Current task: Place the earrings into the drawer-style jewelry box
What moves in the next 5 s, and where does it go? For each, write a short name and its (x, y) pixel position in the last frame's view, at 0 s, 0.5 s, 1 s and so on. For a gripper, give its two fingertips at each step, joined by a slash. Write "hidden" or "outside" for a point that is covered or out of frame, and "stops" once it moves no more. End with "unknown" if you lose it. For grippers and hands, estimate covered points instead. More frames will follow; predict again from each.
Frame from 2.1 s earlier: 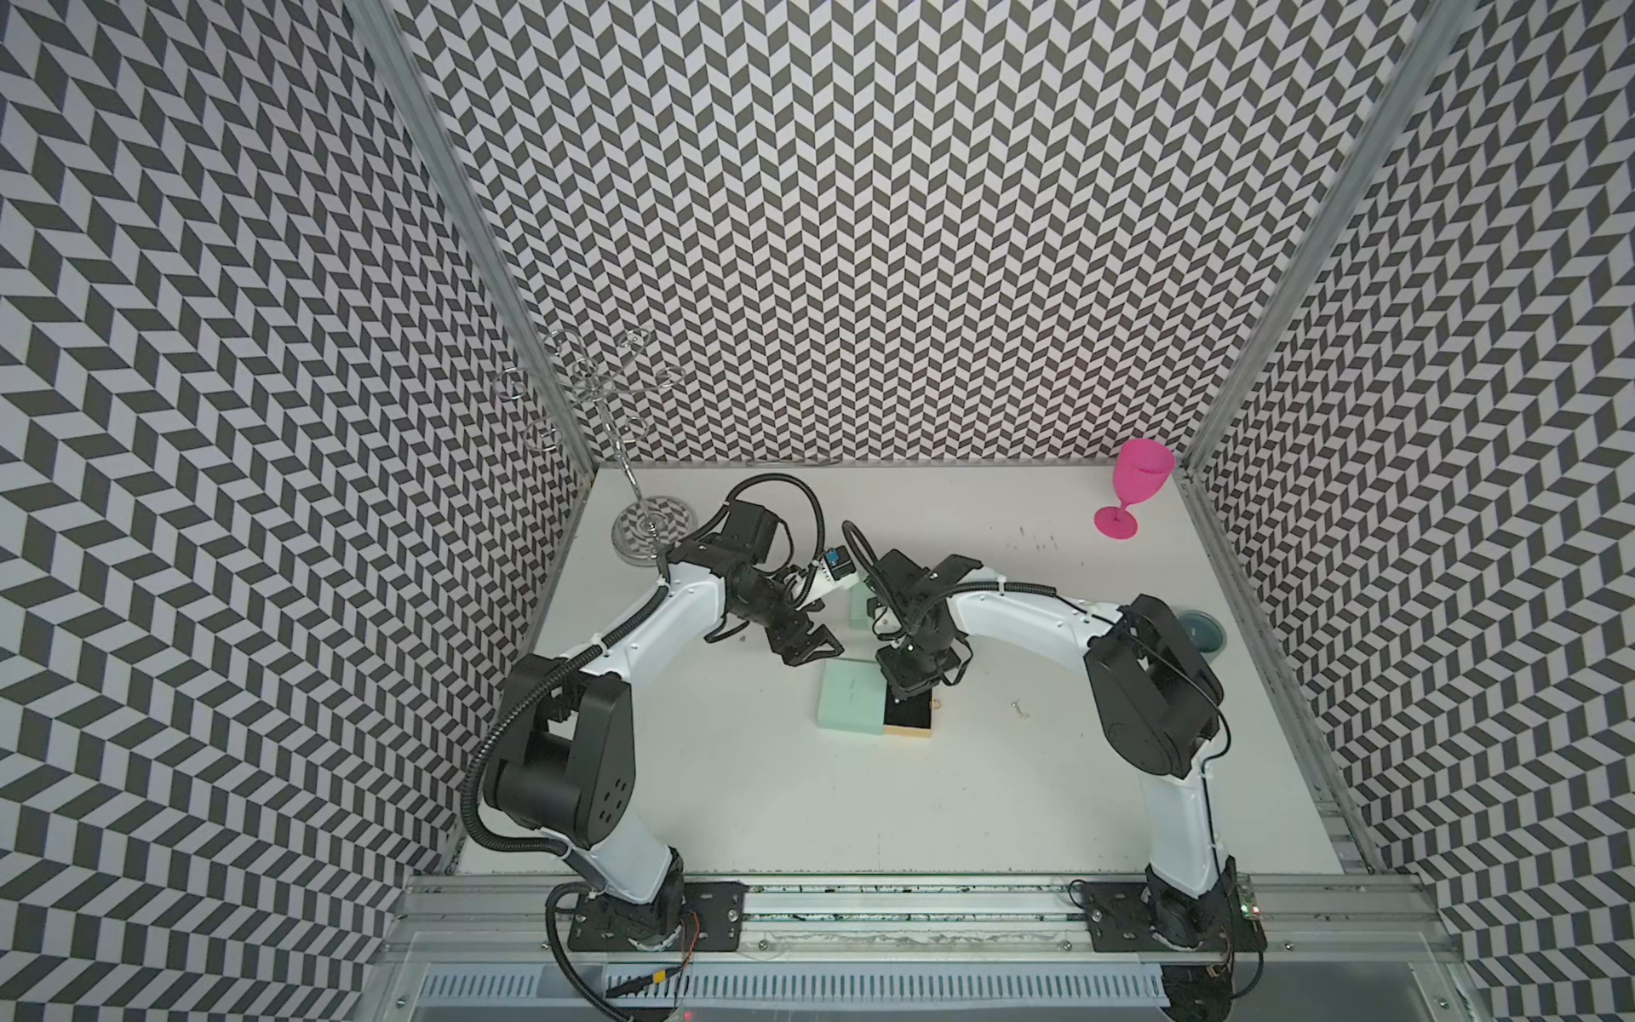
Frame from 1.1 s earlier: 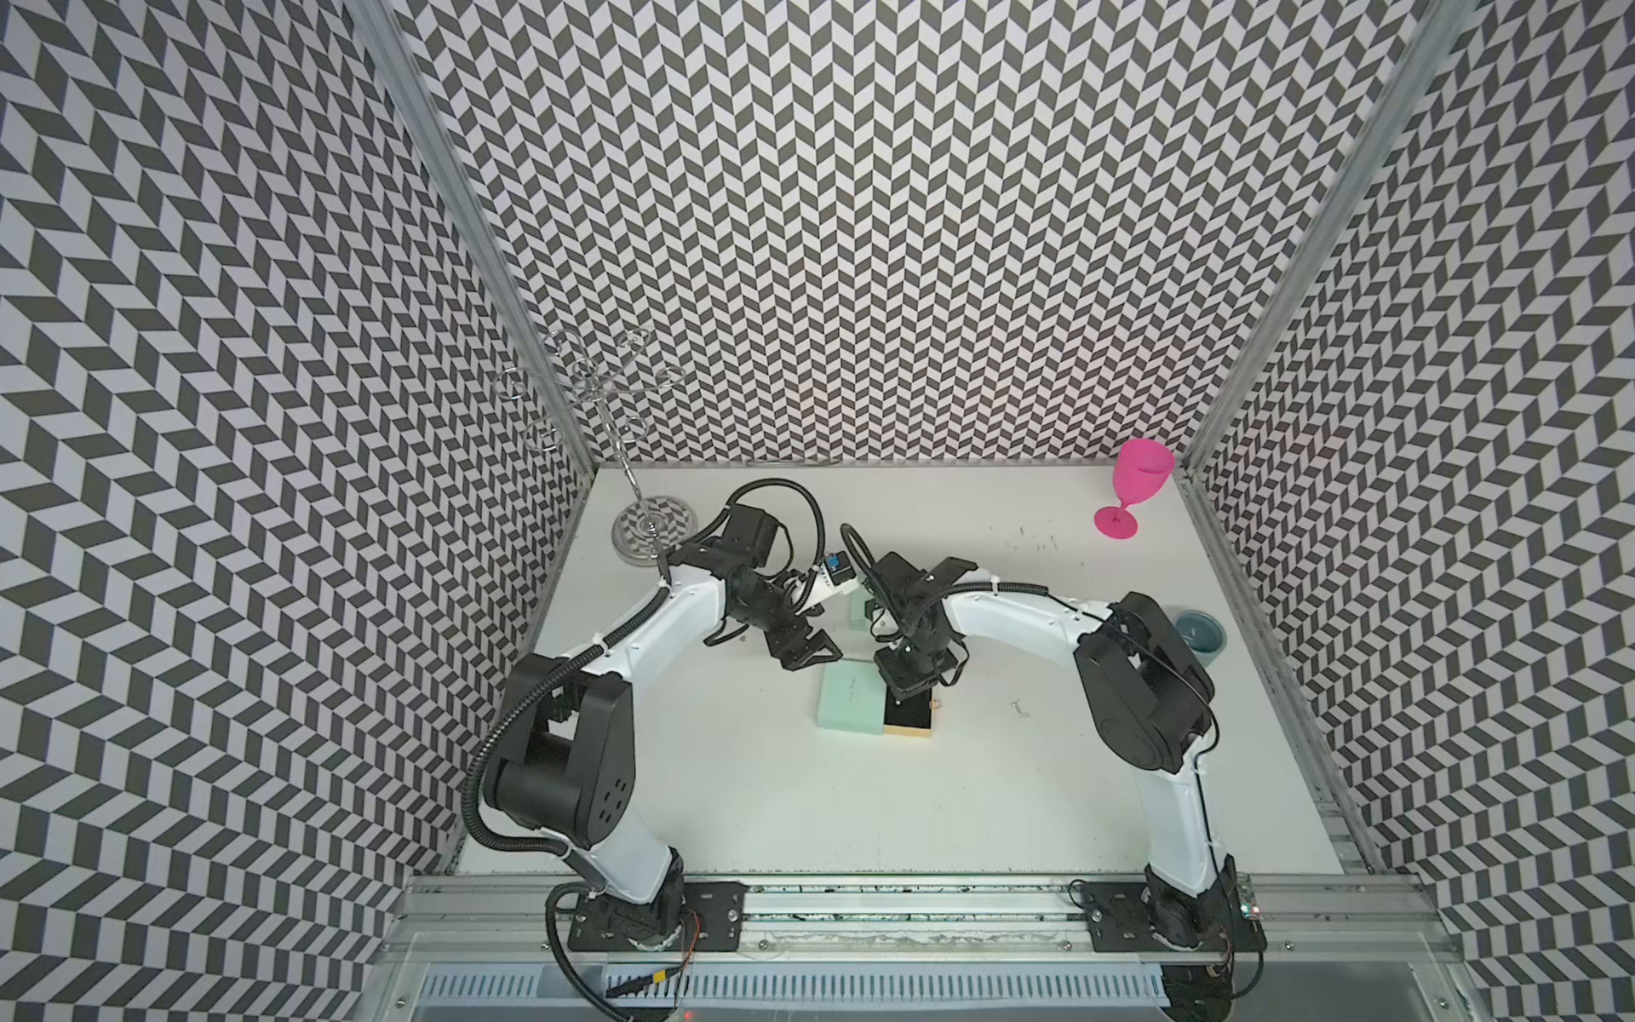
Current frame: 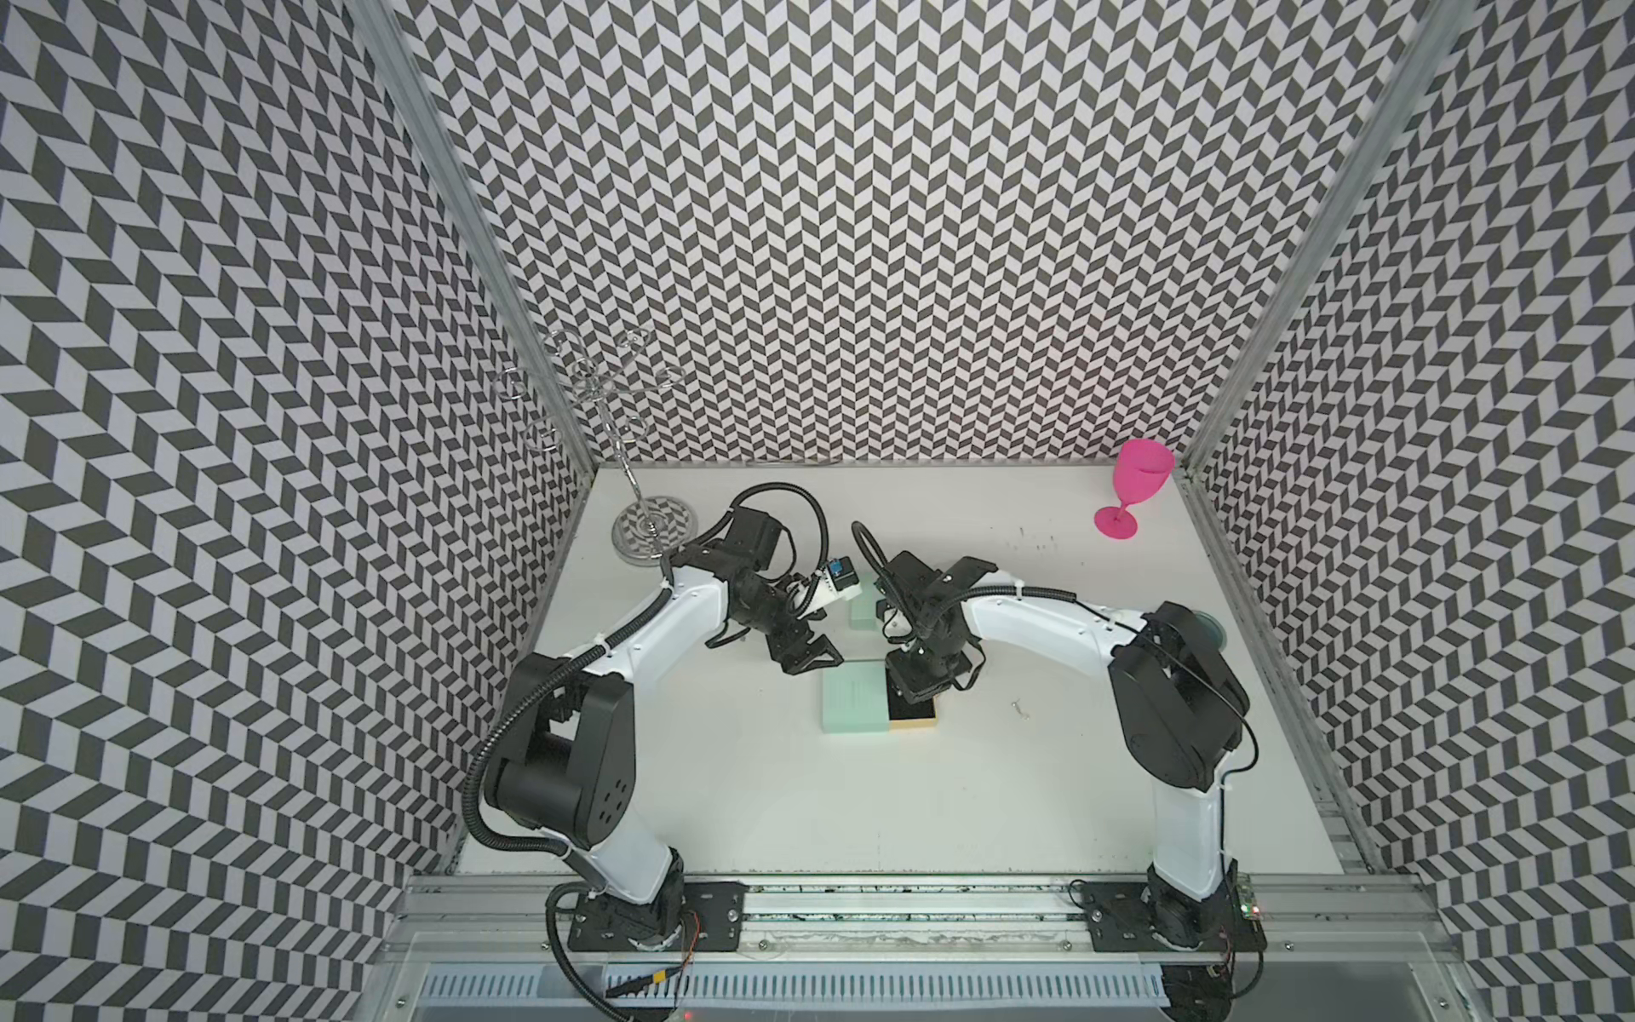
right gripper: (904, 698)/(915, 698) (897, 688)/(909, 687) (956, 675)/(971, 674) (1014, 713)/(1028, 714) (1012, 718)/(1024, 720) (1014, 711)/(1024, 711) (1014, 712)/(1022, 712) (1014, 715)/(1022, 715) (1003, 698)/(1011, 698) (950, 671)/(957, 671) (907, 695)/(914, 695)

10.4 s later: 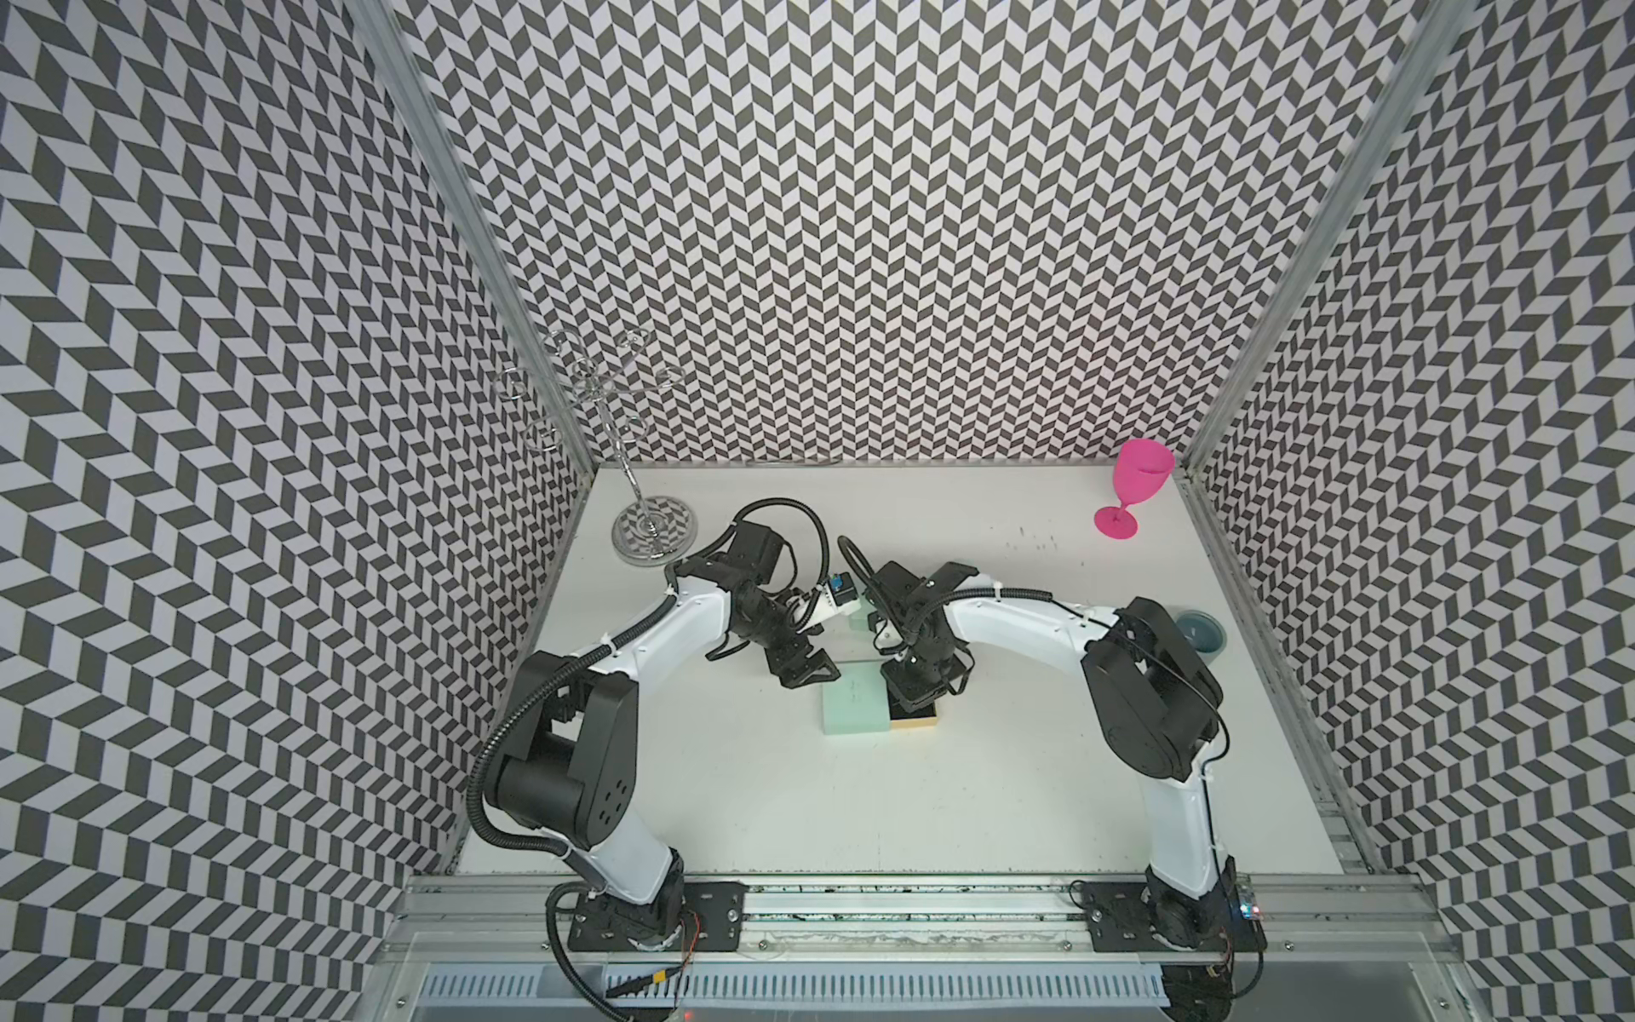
left gripper: (841, 675)/(825, 652) (821, 689)/(809, 667) (802, 703)/(792, 682) (804, 713)/(796, 695) (819, 721)/(811, 703) (831, 716)/(825, 698) (826, 658)/(813, 645) (784, 596)/(764, 579) (723, 675)/(718, 621) (721, 644)/(715, 591) (729, 646)/(728, 595)
right gripper: (904, 708)/(915, 705) (930, 690)/(940, 689) (955, 672)/(966, 672) (941, 672)/(951, 672) (925, 682)/(933, 684) (914, 693)/(920, 696) (922, 644)/(932, 657) (963, 559)/(980, 595) (1009, 588)/(1022, 641) (1055, 599)/(1056, 658) (1070, 602)/(1066, 655)

